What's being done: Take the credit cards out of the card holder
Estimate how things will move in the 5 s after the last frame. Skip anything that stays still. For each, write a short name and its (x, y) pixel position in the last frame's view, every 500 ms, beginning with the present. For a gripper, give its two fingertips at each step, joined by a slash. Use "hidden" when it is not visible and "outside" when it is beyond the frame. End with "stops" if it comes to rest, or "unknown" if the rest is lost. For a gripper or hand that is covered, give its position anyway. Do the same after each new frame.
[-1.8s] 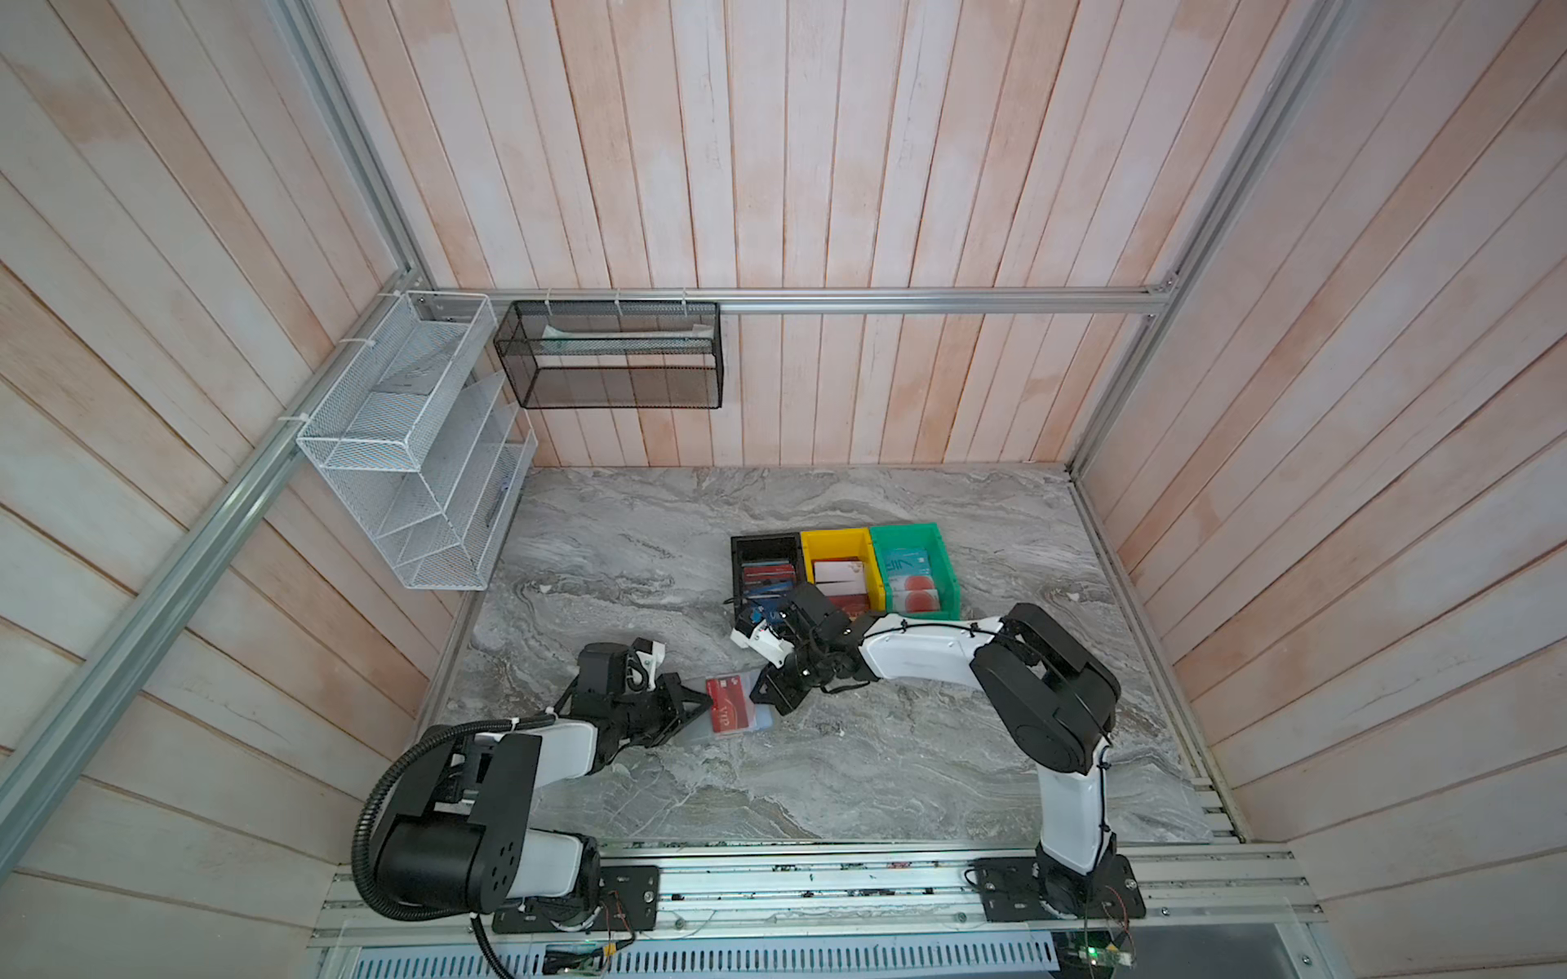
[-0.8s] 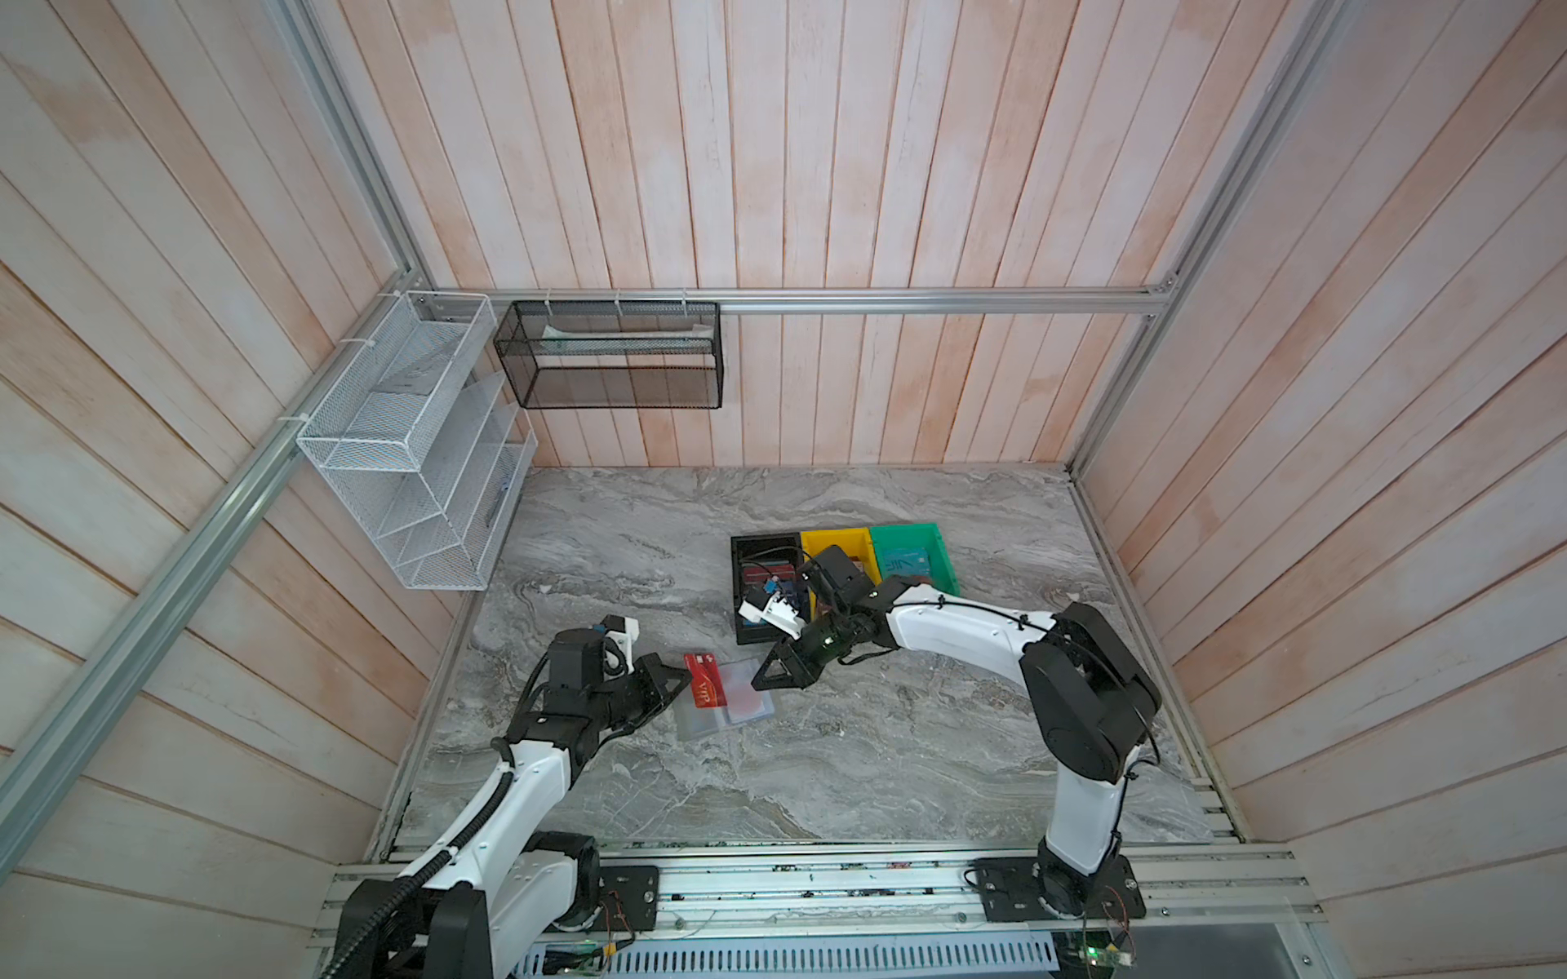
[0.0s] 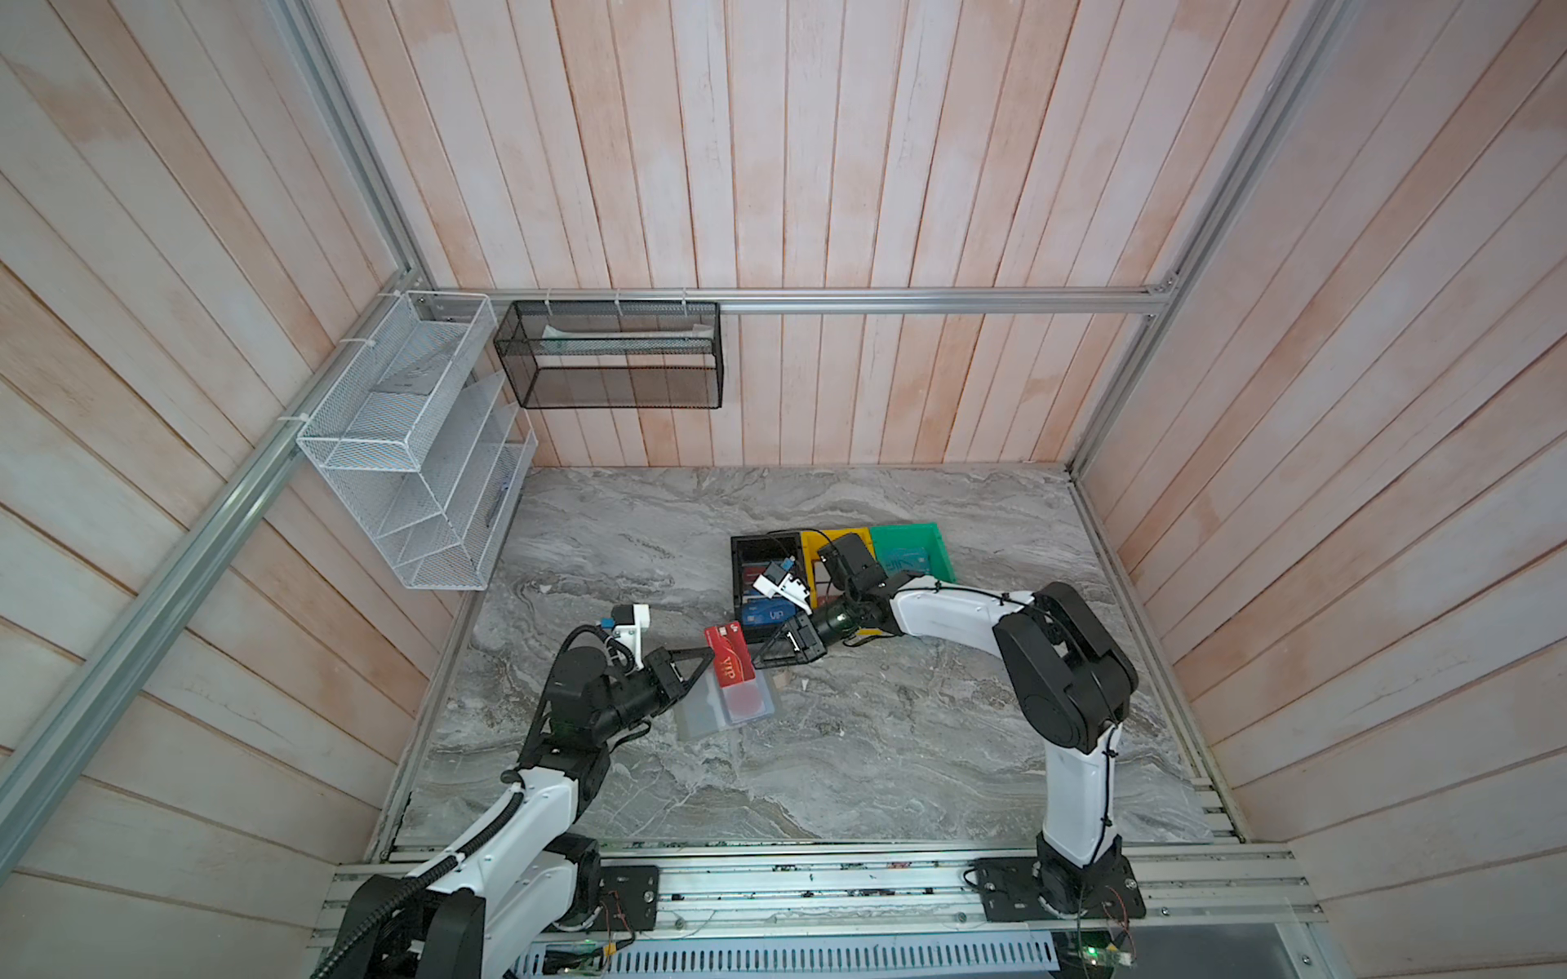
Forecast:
red credit card: (727, 651) (727, 651) (730, 649) (733, 647) (761, 633) (819, 605) (847, 600) stops
robot's right gripper: (753, 664)/(755, 663) (750, 659)/(751, 658) (747, 654)/(747, 653) (748, 658)/(748, 658) (786, 637)/(786, 637) (855, 585)/(855, 585) (877, 599)/(877, 598) (866, 606)/(866, 605) (859, 609)/(859, 608) stops

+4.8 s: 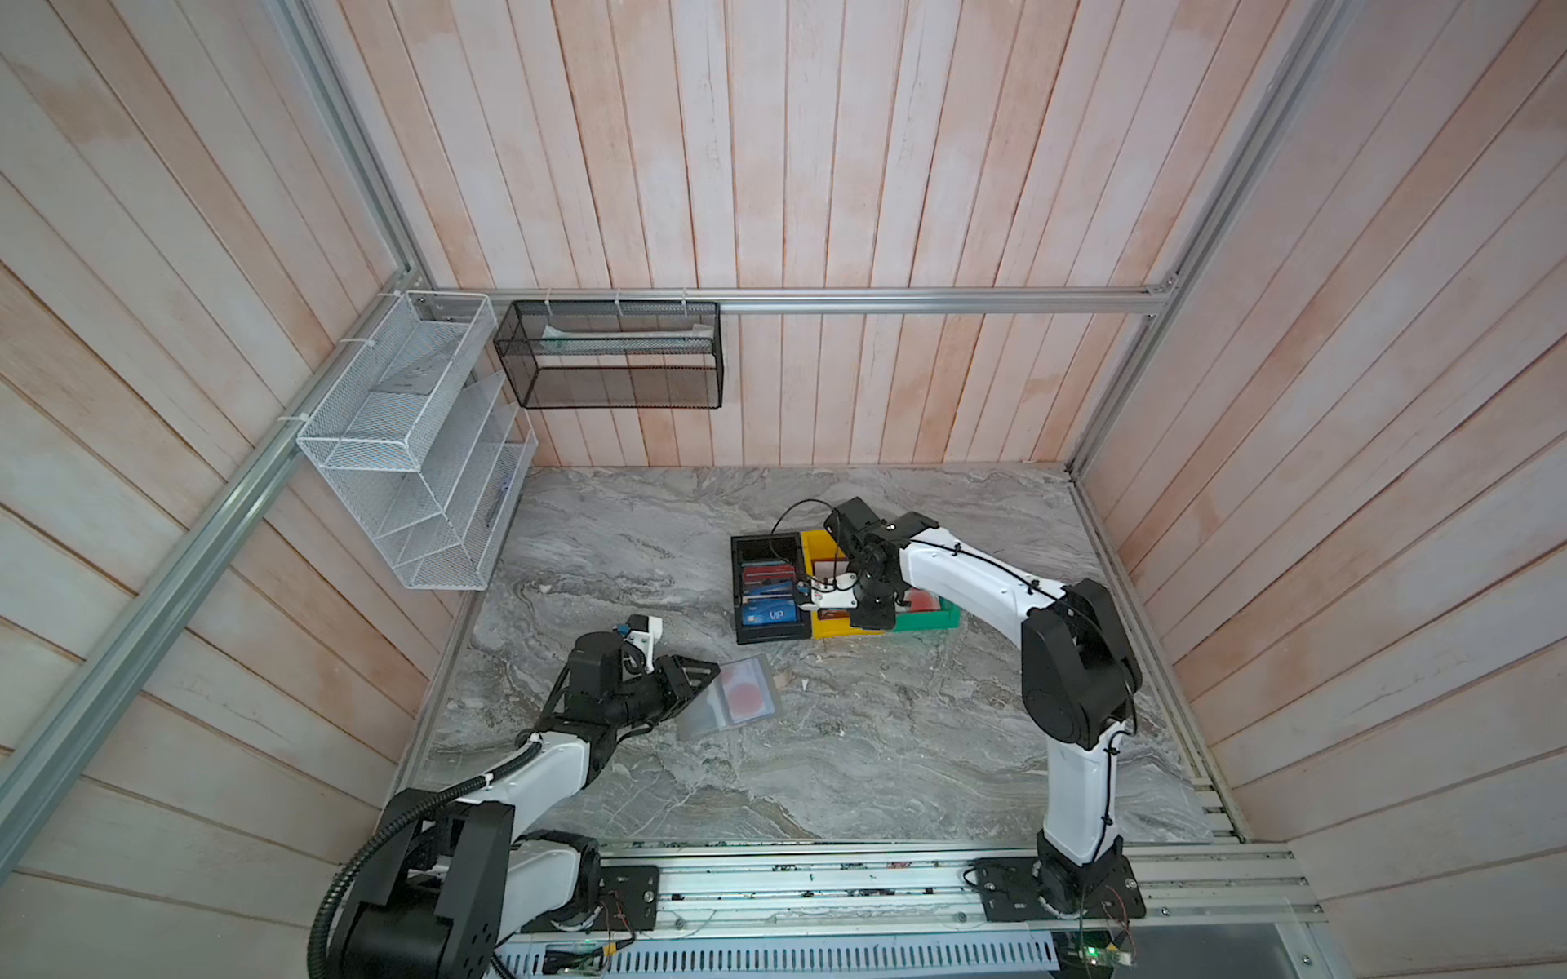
robot's right gripper: (860, 616)/(860, 614) (858, 610)/(858, 604) (851, 585)/(852, 578) (808, 629)/(810, 625) (764, 686)/(765, 685) (768, 679)/(768, 678) (771, 681)/(771, 681) (764, 683)/(765, 683) stops

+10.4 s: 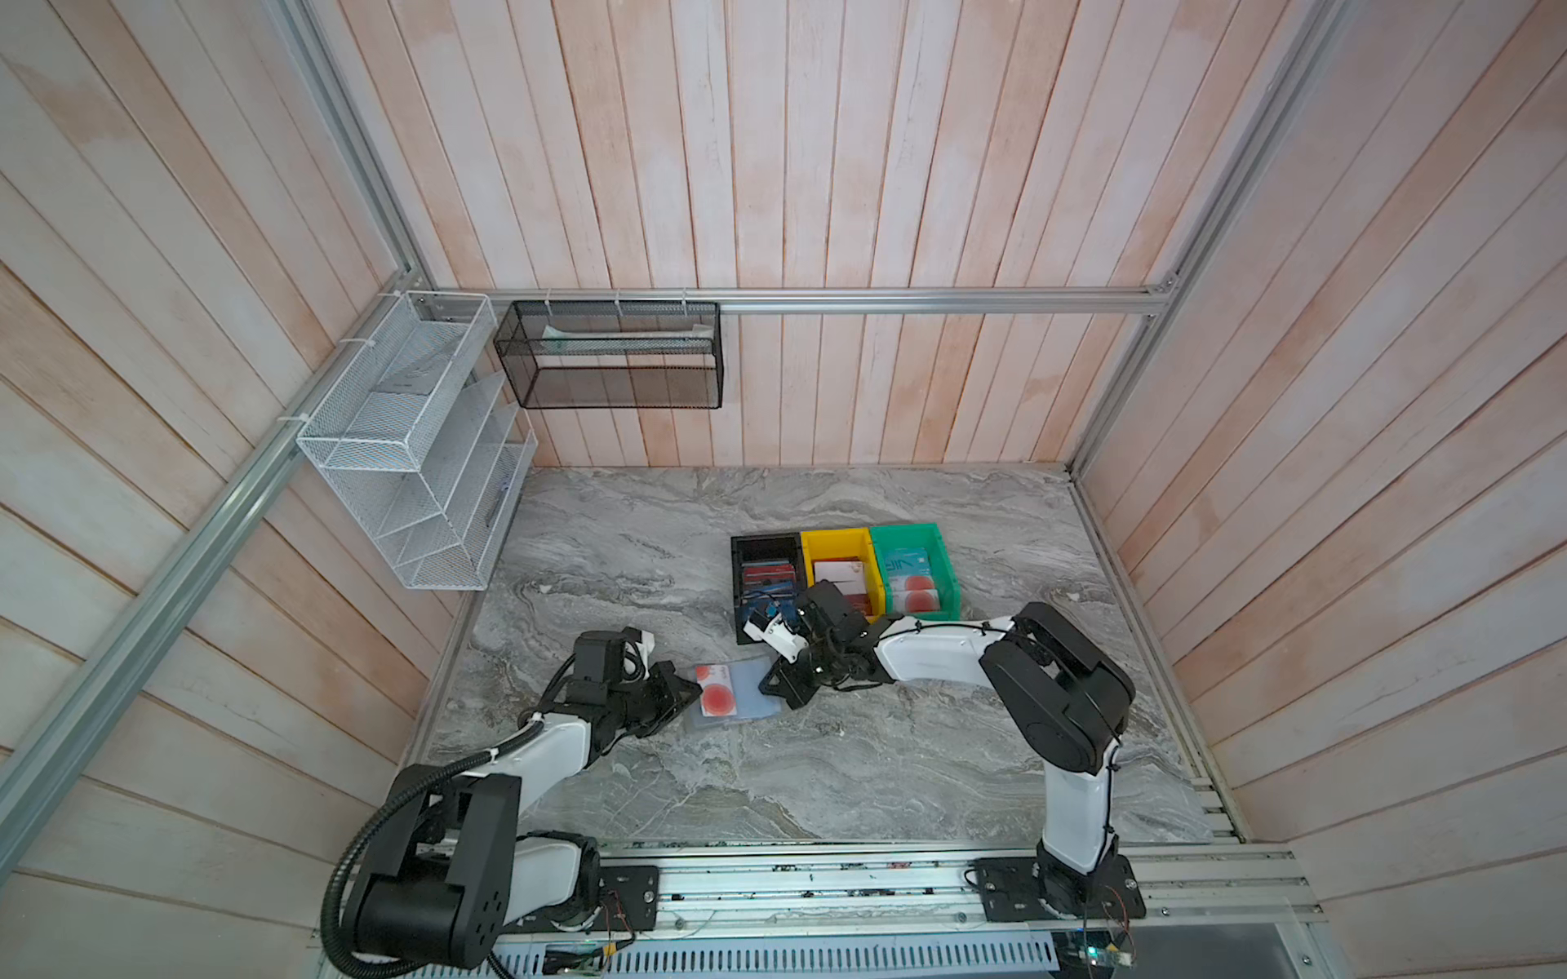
white card with red circles: (713, 690) (713, 646) (732, 622) (732, 618) (734, 618) (736, 617) (751, 617) (815, 606) (902, 590) (915, 592) (916, 594)
robot's left gripper: (700, 690)/(700, 690) (699, 650)/(699, 650) (716, 629)/(717, 629) (714, 624)/(714, 624) (719, 627)/(719, 627) (721, 626)/(721, 626) (722, 626)/(726, 623) (701, 612)/(715, 607) (681, 616)/(698, 609) stops
robot's right gripper: (762, 689)/(762, 689) (780, 651)/(784, 646) (776, 650)/(779, 648) (765, 632)/(767, 631) (758, 627)/(759, 626) (752, 627)/(753, 627) (757, 630)/(757, 630) (834, 595)/(834, 594) (921, 604)/(922, 603) (953, 601)/(954, 600) (952, 582)/(952, 581)

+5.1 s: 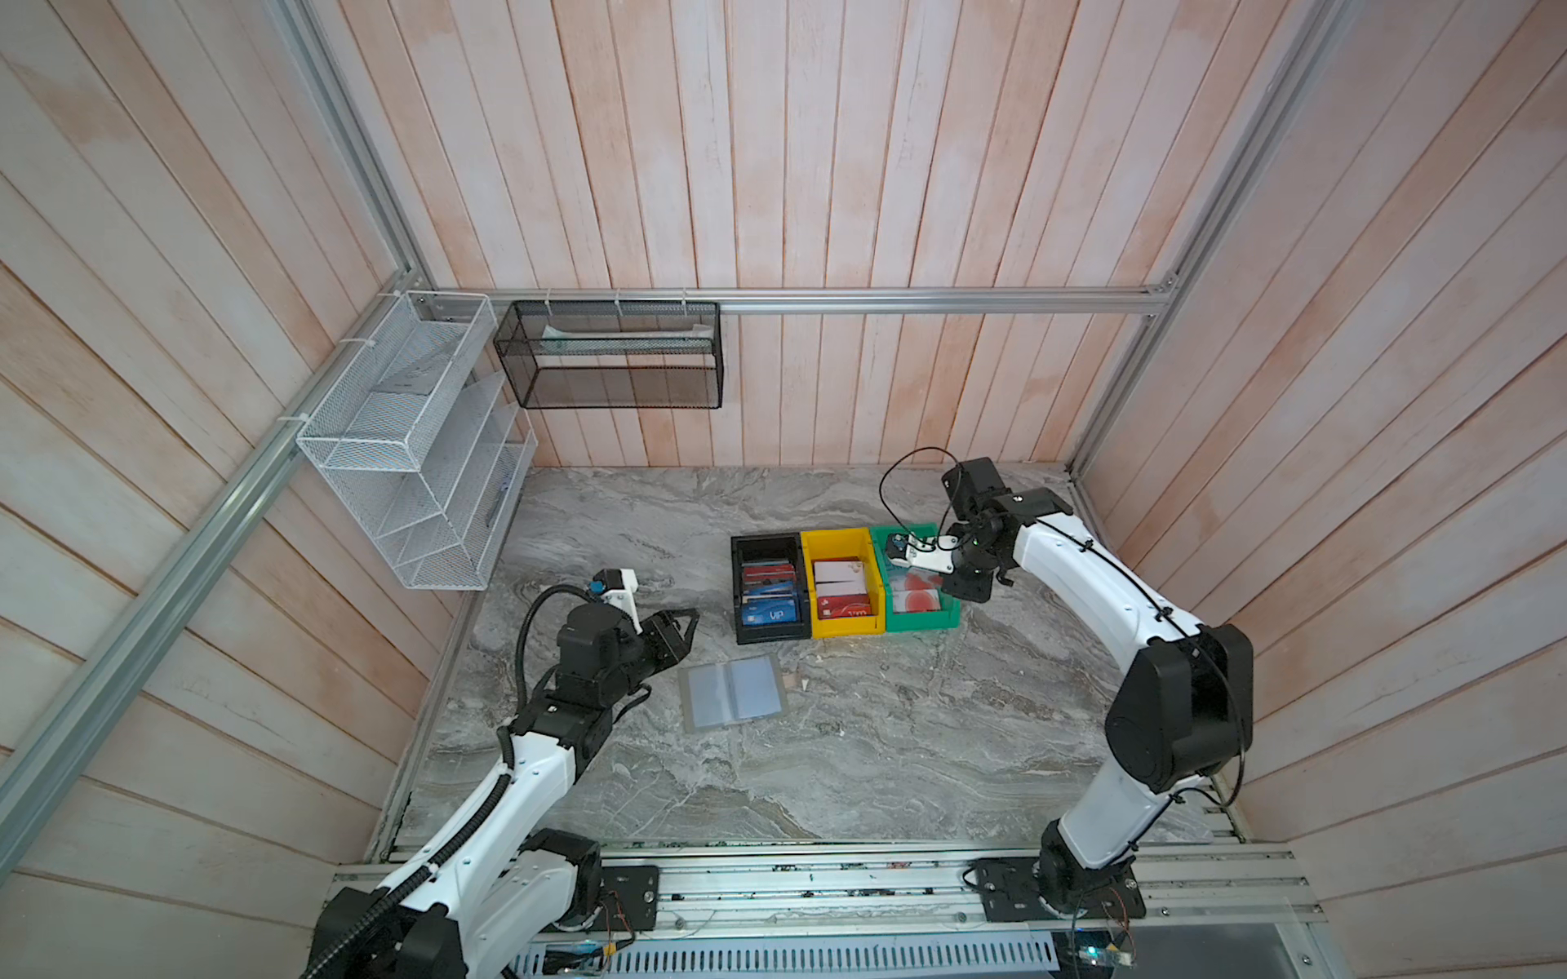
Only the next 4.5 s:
robot's left gripper: (679, 623)/(697, 614) (678, 624)/(696, 614) (678, 625)/(697, 614) (679, 624)/(698, 613) (679, 624)/(699, 613) (673, 624)/(693, 612) (607, 586)/(660, 571) (573, 606)/(634, 598) (569, 605)/(629, 600) (583, 596)/(640, 596)
robot's right gripper: (951, 581)/(951, 580) (940, 593)/(940, 593) (936, 600)/(936, 599) (934, 602)/(934, 601) (935, 603)/(935, 590) (931, 591)/(933, 576) (1019, 556)/(1038, 548) (983, 603)/(1001, 598) (989, 602)/(1011, 596) (997, 598)/(1021, 595)

